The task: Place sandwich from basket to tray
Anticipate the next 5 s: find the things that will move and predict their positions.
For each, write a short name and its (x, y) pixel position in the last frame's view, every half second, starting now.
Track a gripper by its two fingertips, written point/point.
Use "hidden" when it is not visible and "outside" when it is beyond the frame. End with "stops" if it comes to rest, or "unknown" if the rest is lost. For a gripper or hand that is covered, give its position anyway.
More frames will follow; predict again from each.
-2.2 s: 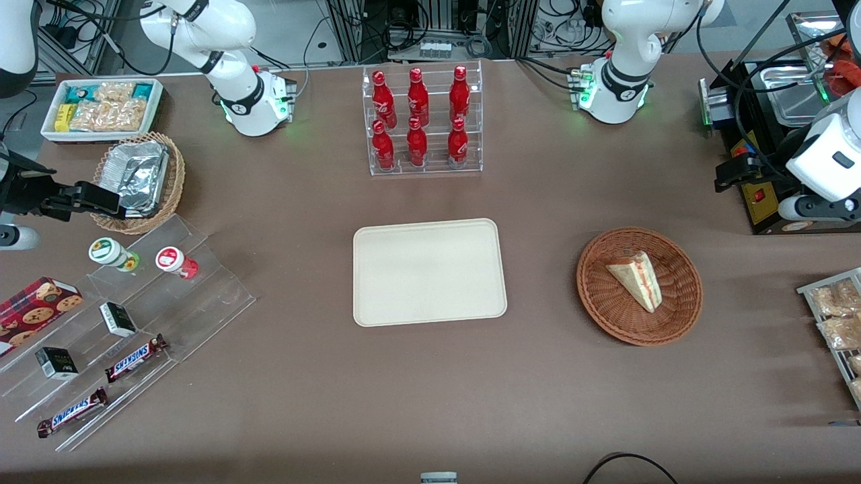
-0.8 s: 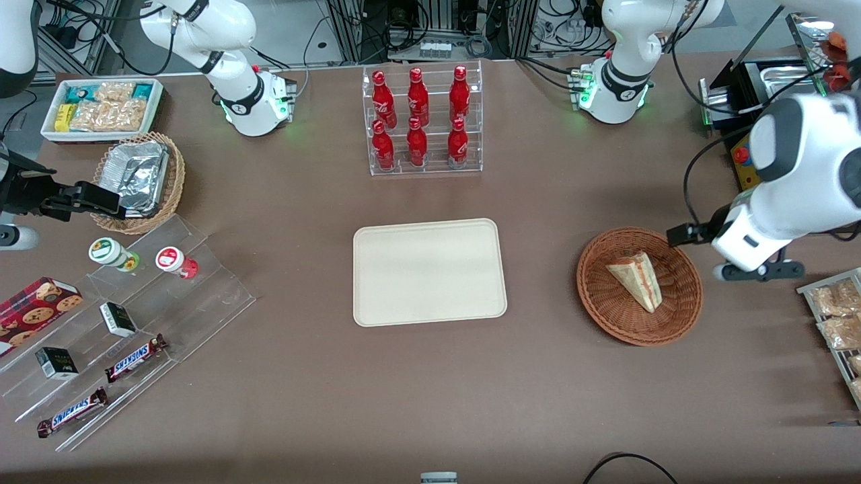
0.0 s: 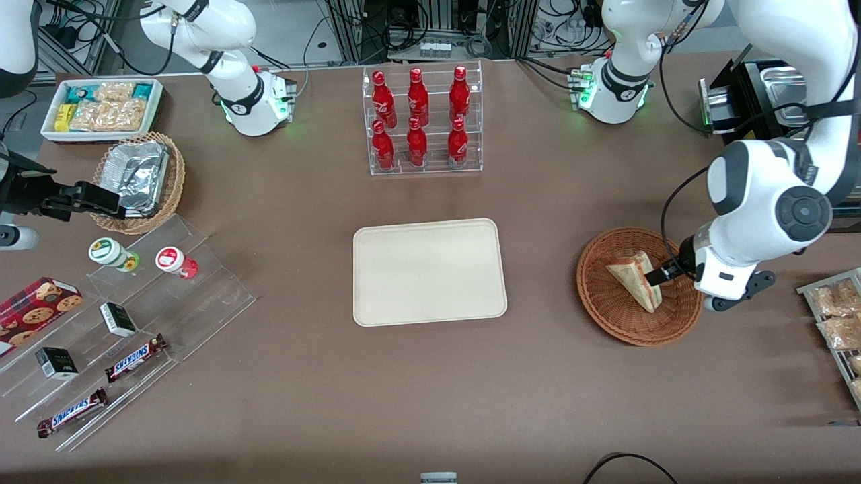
triangular sandwich: (638, 280) (638, 280) (638, 280) (638, 280) (639, 278) (636, 274) (608, 272) (549, 273) (497, 273) (459, 272) (444, 271)
gripper: (650, 278)/(684, 260) (634, 281)/(664, 260) (628, 279)/(656, 259) (624, 281)/(651, 262) (629, 276)/(642, 267) (639, 267)/(647, 261) (607, 260)/(614, 257) (542, 261)/(550, 260) (481, 262)/(489, 262) (455, 258)/(462, 257) (440, 259)/(447, 259)

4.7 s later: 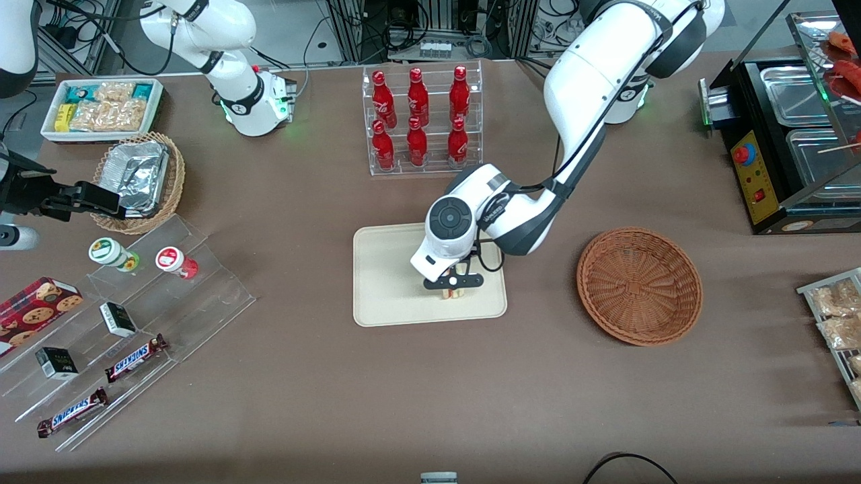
gripper: (448, 258)/(455, 258) (436, 258)/(443, 258) (436, 258)/(443, 258) (433, 259)/(444, 258) (421, 260)/(455, 257) (417, 261)/(455, 257) (428, 254)/(468, 248) (496, 264)/(541, 260) (578, 264)/(625, 262) (632, 240)/(681, 242) (659, 226)/(711, 227)

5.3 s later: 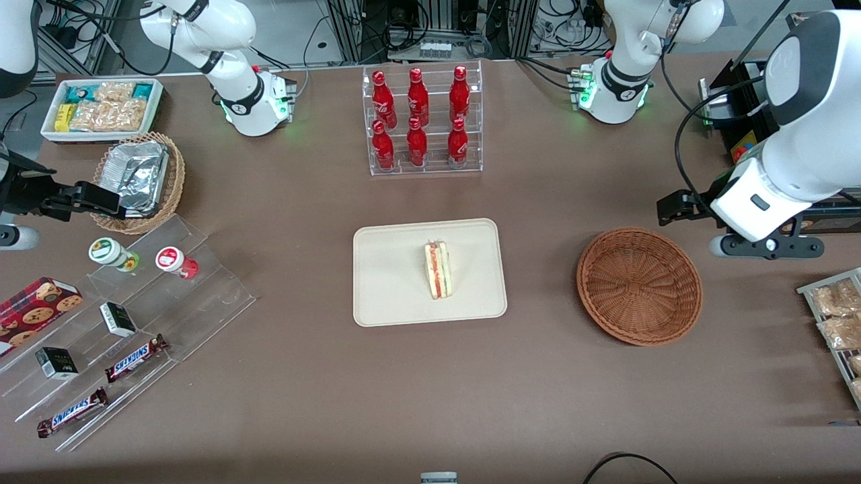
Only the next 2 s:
gripper: (663, 221)/(715, 222) (677, 215)/(730, 216) (685, 212)/(738, 214) (698, 211)/(751, 212) (705, 204)/(757, 205)

